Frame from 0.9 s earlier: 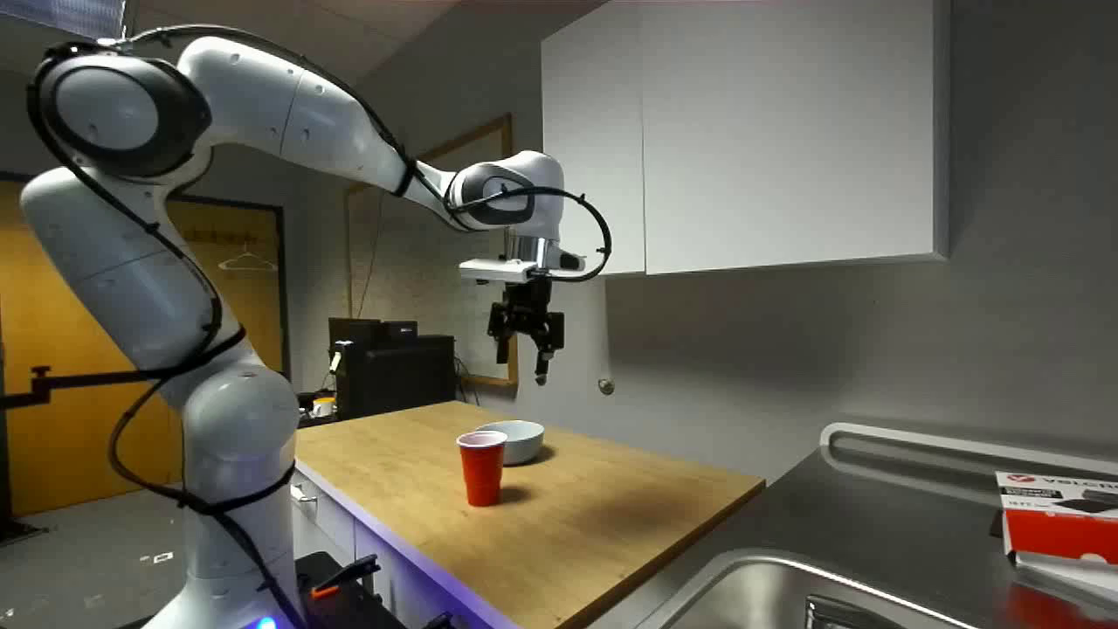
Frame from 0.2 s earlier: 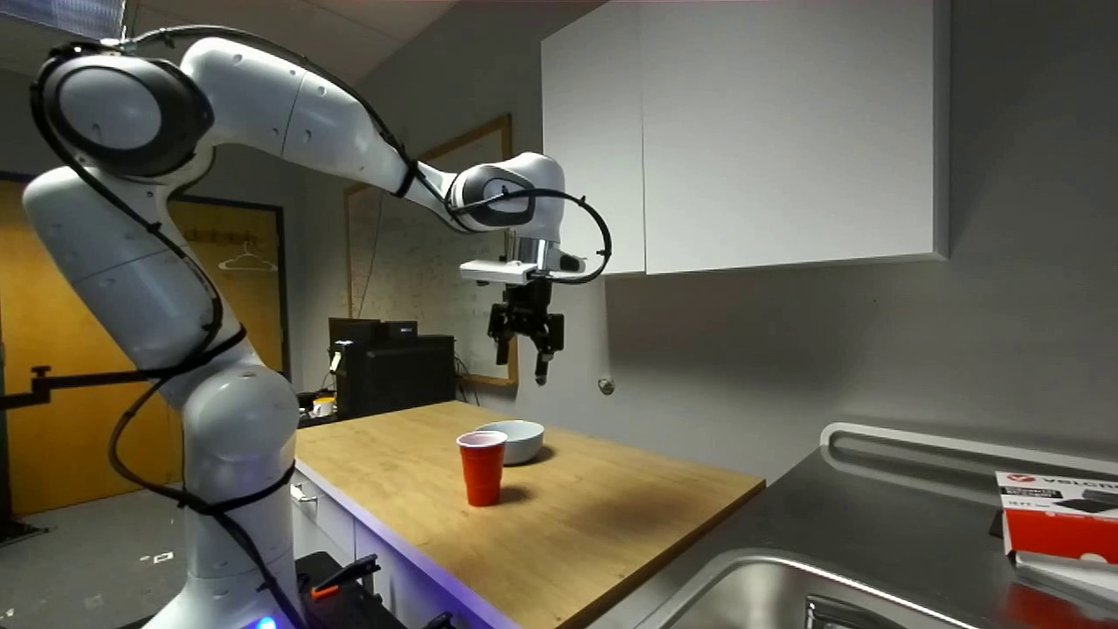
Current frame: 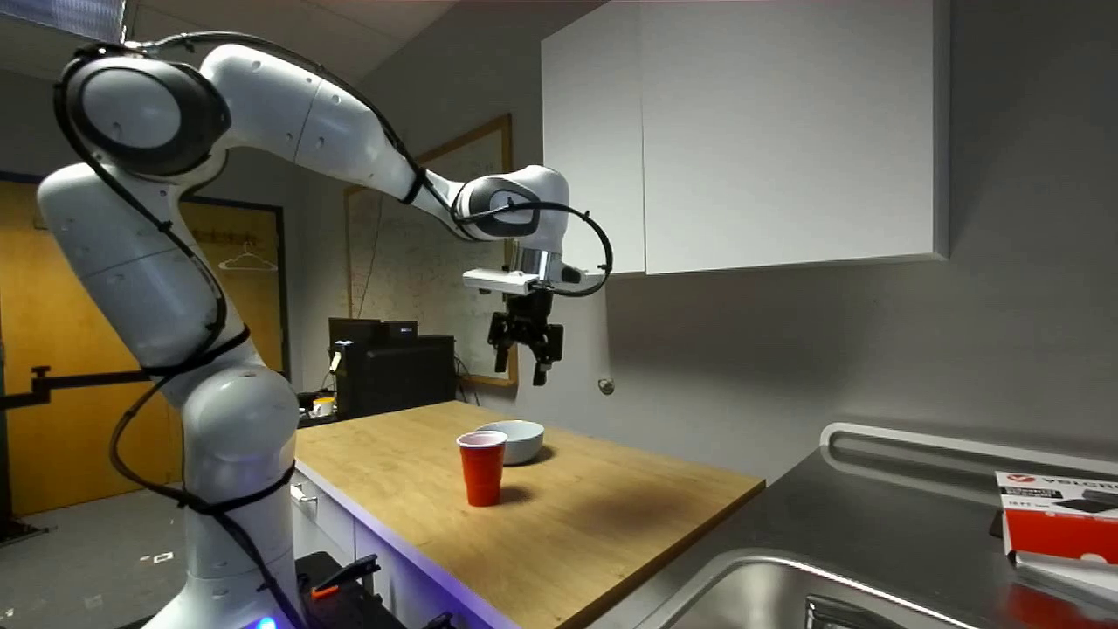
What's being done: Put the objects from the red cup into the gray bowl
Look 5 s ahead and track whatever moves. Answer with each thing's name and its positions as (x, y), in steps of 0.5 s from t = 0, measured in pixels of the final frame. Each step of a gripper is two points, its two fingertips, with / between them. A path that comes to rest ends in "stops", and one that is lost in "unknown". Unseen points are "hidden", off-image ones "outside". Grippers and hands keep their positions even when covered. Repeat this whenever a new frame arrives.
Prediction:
red plastic cup: (482, 468) (482, 468) (482, 468) (482, 468) (487, 464) (494, 454) (498, 428) (503, 409) (512, 411) (512, 399) (513, 389)
gripper: (538, 384)/(502, 372) (515, 422)/(487, 404) (496, 454)/(475, 433) (488, 467)/(478, 455) (490, 457)/(489, 457) (493, 445)/(493, 445) (495, 413)/(494, 412) (499, 393)/(499, 393) (499, 399)/(499, 399) (475, 385)/(476, 386) (500, 375)/(500, 376)

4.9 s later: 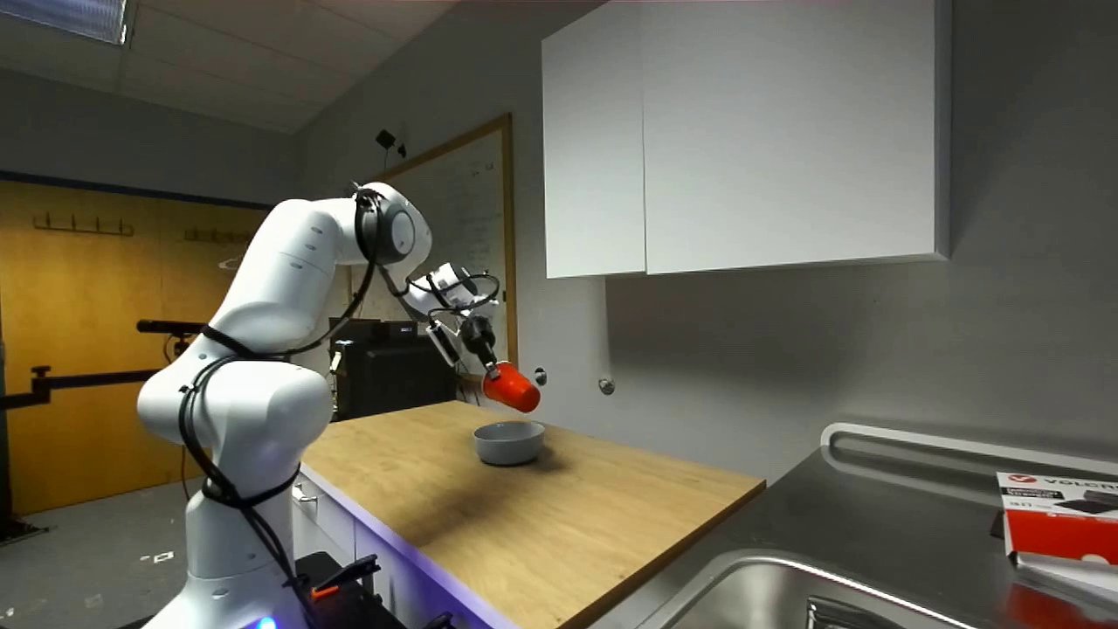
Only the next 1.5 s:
red plastic cup: (512, 388) (521, 393) (530, 398) (536, 402)
gripper: (495, 375)/(496, 376) (521, 378)/(522, 379) (518, 394)/(519, 395) (522, 385)/(522, 386)

